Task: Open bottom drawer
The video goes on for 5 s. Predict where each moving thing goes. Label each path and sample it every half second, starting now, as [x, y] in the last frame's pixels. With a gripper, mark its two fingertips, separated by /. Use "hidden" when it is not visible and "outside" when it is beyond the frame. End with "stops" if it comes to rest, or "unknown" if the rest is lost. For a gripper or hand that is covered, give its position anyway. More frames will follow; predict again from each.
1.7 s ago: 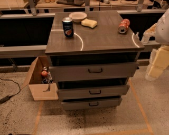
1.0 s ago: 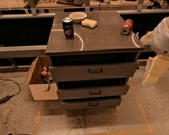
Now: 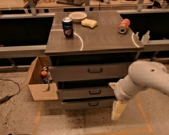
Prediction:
robot gripper with yellow fingers: [109, 84]/[114, 119] [110, 87]/[114, 120] [111, 90]/[115, 121] [110, 93]/[114, 122] [106, 96]/[111, 122] [102, 100]/[107, 122] [100, 102]/[105, 124] [100, 103]/[105, 125] [100, 103]/[105, 124] [99, 102]/[104, 123] [98, 100]/[103, 121]

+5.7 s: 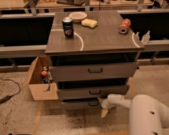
robot gripper with yellow fingers: [98, 98]/[102, 118] [98, 97]/[102, 117] [97, 98]/[102, 117] [97, 98]/[102, 119] [97, 99]/[102, 121] [97, 99]/[102, 121] [97, 99]/[102, 121] [97, 99]/[102, 121] [97, 99]/[102, 121] [97, 99]/[100, 116] [97, 100]/[99, 113]

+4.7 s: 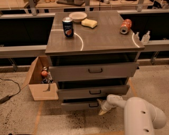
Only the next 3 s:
robot gripper with yellow fingers: [97, 99]/[99, 115] [97, 100]/[98, 112] [98, 102]/[100, 114] [98, 103]/[102, 119] [98, 102]/[102, 117] [98, 98]/[100, 109] [98, 90]/[98, 96]

